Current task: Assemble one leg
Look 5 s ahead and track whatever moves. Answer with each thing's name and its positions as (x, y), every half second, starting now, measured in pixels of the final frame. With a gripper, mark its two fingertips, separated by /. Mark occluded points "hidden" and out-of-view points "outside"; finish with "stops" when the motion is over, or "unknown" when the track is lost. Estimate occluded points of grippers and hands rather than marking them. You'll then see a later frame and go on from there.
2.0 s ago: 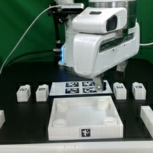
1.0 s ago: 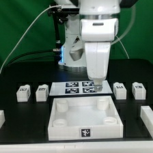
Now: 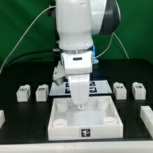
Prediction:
white square tabletop: (85, 117) (85, 117) (85, 118) (96, 122) (107, 125) (114, 127) stops
gripper: (80, 108)/(79, 98) (80, 103)/(80, 102) (80, 103)/(80, 102) (95, 109)/(95, 108) (106, 112)/(106, 110) (106, 113)/(105, 110) (107, 117)/(104, 106) (106, 118)/(104, 106) (114, 101)/(121, 91) (131, 93)/(150, 86) (131, 92)/outside

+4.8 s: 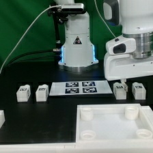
white table leg with tags: (139, 91) (139, 91) (139, 91) (139, 91) (139, 91) (141, 91) (142, 91) (140, 86) (140, 81) (142, 78) (144, 75)
gripper: (131, 92)/outside (130, 91)/(152, 89) (131, 86)/outside (131, 90)/outside (132, 93)/outside (136, 93)/(150, 92) (138, 93)/(148, 92) (137, 92)/(147, 91) (132, 70)/(143, 68) (128, 71)/(139, 69) (137, 69)/(152, 66)

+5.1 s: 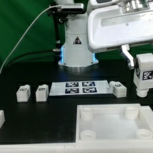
white table leg with tags: (144, 74) (144, 82) (148, 96) (147, 108) (146, 116) stops
gripper: (138, 67)/(152, 64) (135, 72)/(149, 70) (142, 91)/outside (139, 108)/outside (138, 111)/outside (132, 113)/outside (128, 115)/outside (129, 112)/outside (128, 104)/outside (125, 111)/outside (133, 109)/outside

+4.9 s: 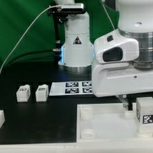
white square tabletop: (114, 126) (113, 126) (112, 125) (112, 125) (111, 125) (111, 125) (112, 127) (112, 125) (112, 121) (112, 124) (113, 127)
white table leg with tags: (145, 117) (145, 116) (146, 115) (145, 114) (143, 115) (139, 118) (142, 118) (144, 119) (145, 120) (145, 119) (144, 118)
gripper: (131, 109)/outside (139, 107)/outside (145, 105)/outside (151, 104)/outside (141, 105)/outside (133, 110)/outside (127, 114)/outside (141, 113)/(146, 113) (143, 113)/(144, 113) (141, 112)/(142, 112) (130, 113)/(151, 110)

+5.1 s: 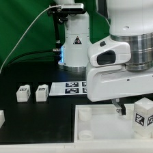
white table leg with tags: (144, 118) (144, 118) (145, 119) (147, 119) (144, 118) stops
gripper: (127, 113)/outside (130, 111)/outside (137, 110)/outside (138, 109)/outside (145, 106)/outside (151, 106)/outside (143, 103)/outside (132, 109)/outside (133, 115)/outside (138, 113)/outside (138, 112)/(144, 118)

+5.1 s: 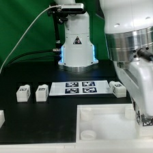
gripper: (140, 111)/(145, 118) (141, 109)/(152, 121) (136, 110)/outside (129, 114)/outside (138, 113)/outside (141, 111)/(148, 119) (140, 111)/(149, 120) (133, 111)/outside (131, 115)/outside (140, 114)/outside (140, 114)/(152, 119)

